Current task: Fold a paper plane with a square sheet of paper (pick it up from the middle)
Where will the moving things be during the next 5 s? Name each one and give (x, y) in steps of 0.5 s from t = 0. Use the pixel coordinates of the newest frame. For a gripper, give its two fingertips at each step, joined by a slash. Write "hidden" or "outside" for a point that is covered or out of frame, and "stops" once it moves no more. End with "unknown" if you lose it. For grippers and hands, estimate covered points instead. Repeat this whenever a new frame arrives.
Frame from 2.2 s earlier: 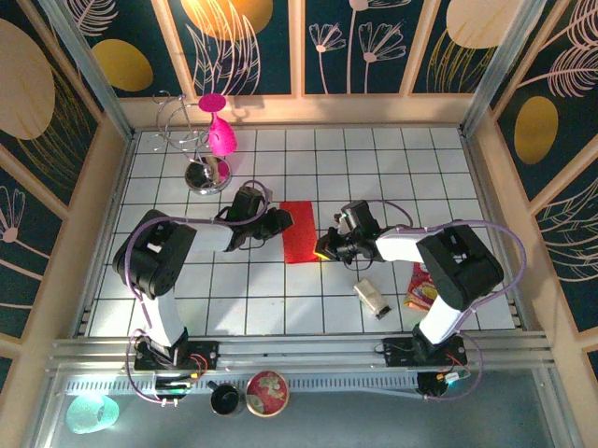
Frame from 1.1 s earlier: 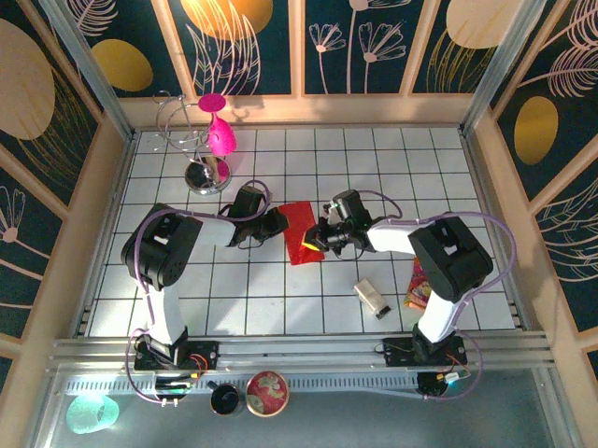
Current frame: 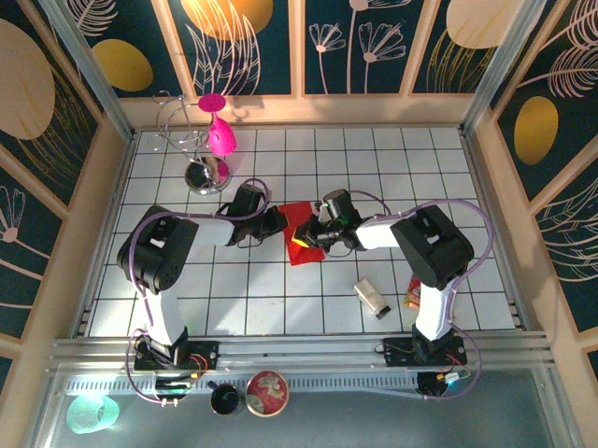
robot's left gripper: (286, 224)/(286, 223) (284, 226)/(285, 226) (284, 226)/(285, 226) (284, 226)/(285, 226) (285, 226)/(285, 226) (285, 227)/(285, 227) (285, 227)/(285, 226) (285, 227)/(285, 226) (278, 206)/(283, 204) (276, 213)/(281, 210) (284, 224)/(284, 224)

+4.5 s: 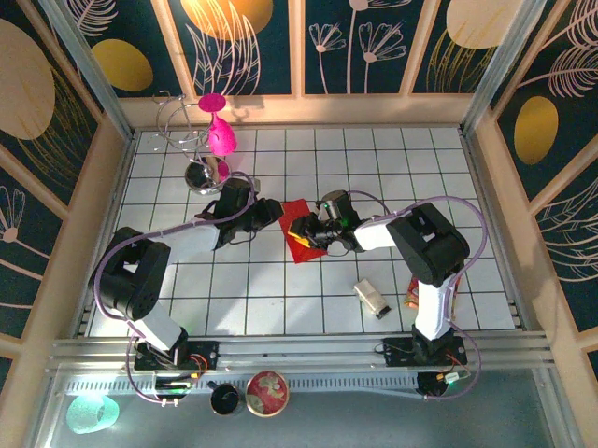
robot's left gripper: (276, 213)/(282, 210) (284, 224)/(284, 224) (291, 234)/(291, 234) (288, 236)/(288, 236) (289, 235)/(289, 235) (289, 235)/(289, 235) (291, 230)/(292, 230) (303, 244)/(303, 244) (302, 251)/(302, 251) stops
robot's right gripper: (289, 232)/(295, 238) (295, 239)/(295, 239) (295, 239)/(296, 239) (295, 238)/(296, 238) (301, 228)/(301, 228) (304, 231)/(304, 231) stops

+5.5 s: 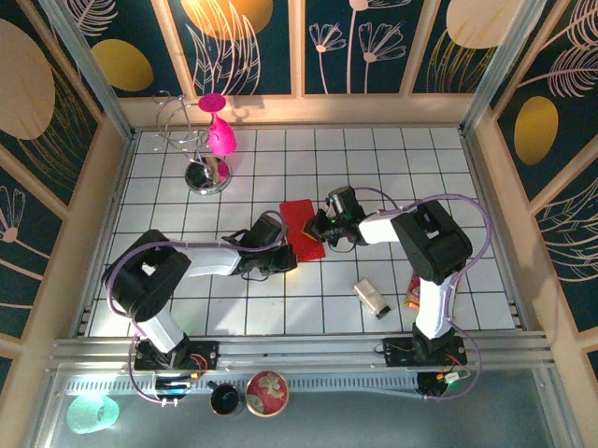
robot's left gripper: (294, 264)/(294, 264) (299, 244)/(299, 244) (295, 252)/(295, 252) (294, 253)/(294, 253) (294, 253)/(294, 253) (293, 255)/(293, 255) (294, 255)/(294, 255) (301, 243)/(301, 243) (305, 244)/(305, 244) (301, 250)/(301, 250) (288, 266)/(288, 266)
robot's right gripper: (304, 232)/(304, 232) (304, 232)/(304, 232) (304, 231)/(304, 231) (299, 226)/(299, 226) (298, 240)/(298, 240) (308, 230)/(308, 230) (317, 212)/(318, 212) (302, 232)/(302, 232) stops

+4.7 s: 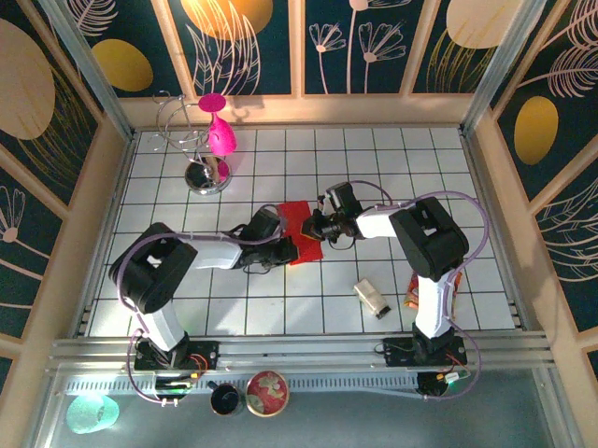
red folded paper: (299, 232) (299, 232) (299, 231) (299, 232) (299, 232) (298, 229) (295, 217) (293, 198) stops
robot's left gripper: (296, 257)/(296, 257) (289, 250)/(291, 249) (290, 232)/(294, 230) (286, 235)/(291, 232) (285, 237)/(290, 234) (282, 235)/(287, 232) (264, 222)/(275, 209) (271, 213)/(279, 199) (281, 211)/(285, 198) (282, 208)/(284, 200) (282, 210)/(284, 206)
robot's right gripper: (301, 232)/(302, 232) (300, 230)/(300, 230) (307, 220)/(312, 224) (306, 228)/(314, 234) (303, 229)/(308, 233) (298, 228)/(300, 229) (295, 204)/(296, 205) (297, 191)/(297, 192) stops

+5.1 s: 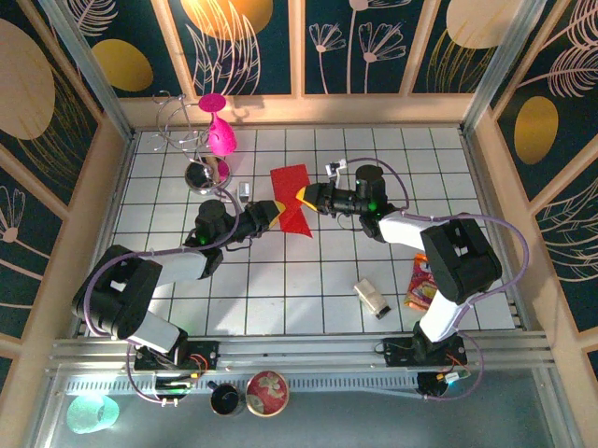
red folded paper: (292, 200) hidden hidden hidden (272, 221) (271, 220) (272, 221) (279, 224) (285, 228) stops
robot's left gripper: (283, 209)/(284, 207) (279, 205)/(279, 205) (251, 195)/(252, 195) (262, 213)/(262, 213) (274, 228)/(289, 228) (228, 225)/(253, 214) (208, 231)/(234, 215) (229, 232)/(253, 219) (248, 234)/(264, 224) (256, 243)/(266, 237) (261, 255)/(268, 251)
robot's right gripper: (297, 194)/(298, 196) (323, 186)/(330, 191) (341, 184)/(351, 190) (353, 191)/(363, 197) (353, 196)/(363, 202) (286, 216)/(293, 217) (268, 228)/(274, 228) (282, 237)/(289, 236) (283, 221)/(289, 223) (288, 228)/(294, 230) (290, 231)/(296, 234)

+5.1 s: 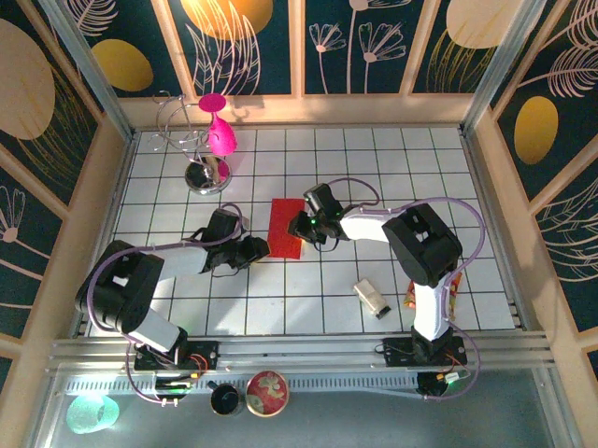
robot's left gripper: (262, 256)/(269, 252) (268, 251)/(274, 247) (273, 244)/(277, 240) (273, 241)/(276, 238) (274, 238)/(278, 236) (273, 237)/(276, 236) (270, 238)/(270, 238) (269, 231)/(269, 231) stops
robot's right gripper: (291, 232)/(296, 234) (290, 232)/(296, 234) (290, 231)/(296, 234) (290, 231)/(296, 233) (291, 231)/(296, 233) (290, 231)/(296, 233) (294, 222)/(309, 225) (279, 236)/(294, 226) (273, 255)/(285, 238) (276, 253)/(285, 237) (274, 246)/(280, 236)

